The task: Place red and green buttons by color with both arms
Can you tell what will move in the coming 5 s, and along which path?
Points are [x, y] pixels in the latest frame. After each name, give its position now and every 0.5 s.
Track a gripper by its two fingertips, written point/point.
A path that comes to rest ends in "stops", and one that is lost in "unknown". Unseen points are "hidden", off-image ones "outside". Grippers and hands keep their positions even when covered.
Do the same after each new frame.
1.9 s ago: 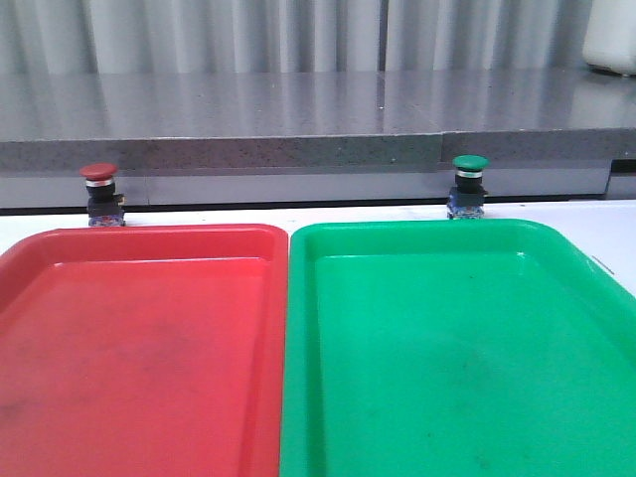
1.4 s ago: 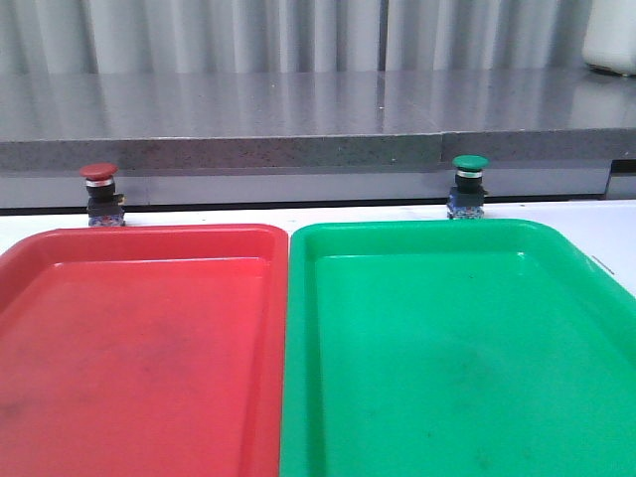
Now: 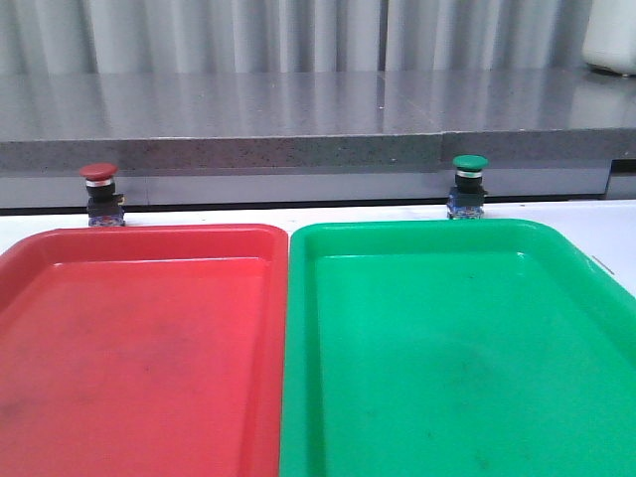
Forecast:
red push button: [102, 196] [102, 196] [102, 196] [102, 196] [102, 196] [102, 196] [102, 196] [76, 119] [44, 90] [48, 139] [73, 213]
left gripper: outside outside outside outside [13, 88]/[56, 89] [47, 160]/[117, 160] [76, 182]/[120, 178] [46, 100]/[94, 95] [12, 61]/[62, 56] [10, 94]/[71, 92] [26, 148]/[102, 151]

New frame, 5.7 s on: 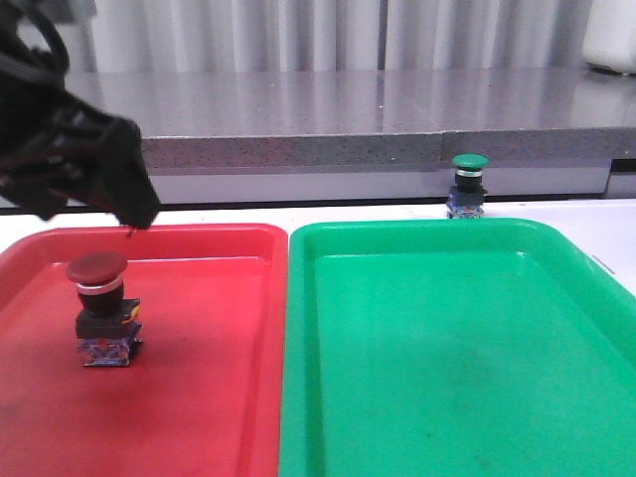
green push button: [468, 187] [468, 187] [468, 187] [468, 187] [468, 187] [468, 187] [467, 187] [469, 176] [476, 163] [481, 191] [486, 220]
right gripper: outside outside outside outside [533, 126]/[608, 106] [451, 163]/[511, 151] [440, 184]/[487, 175] [451, 180]/[484, 171] [458, 164]/[491, 152] [464, 195]/[497, 181] [469, 227]/[502, 210]

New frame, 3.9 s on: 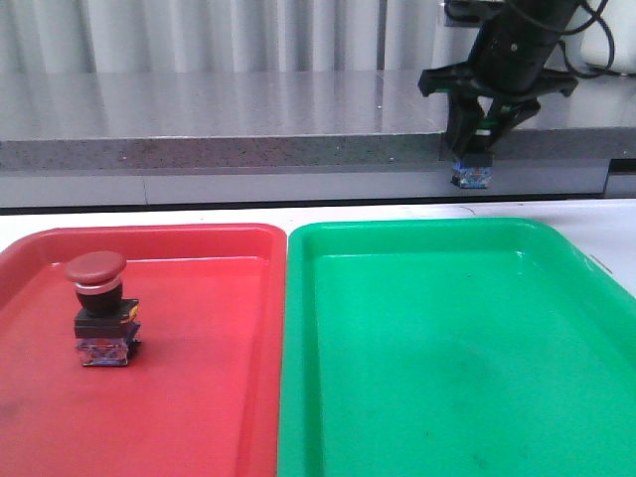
green push button: [475, 156] [480, 185] [485, 214] [485, 244] [463, 280] [457, 295] stops
right gripper: [457, 157]/[490, 145] [462, 188]/[496, 174] [468, 220]/[501, 203] [468, 252]/[502, 234] [443, 288]/[479, 271] [438, 300]/[475, 279] [435, 283]/[481, 253] [464, 213]/[520, 173] [572, 118]/[600, 80] outside outside

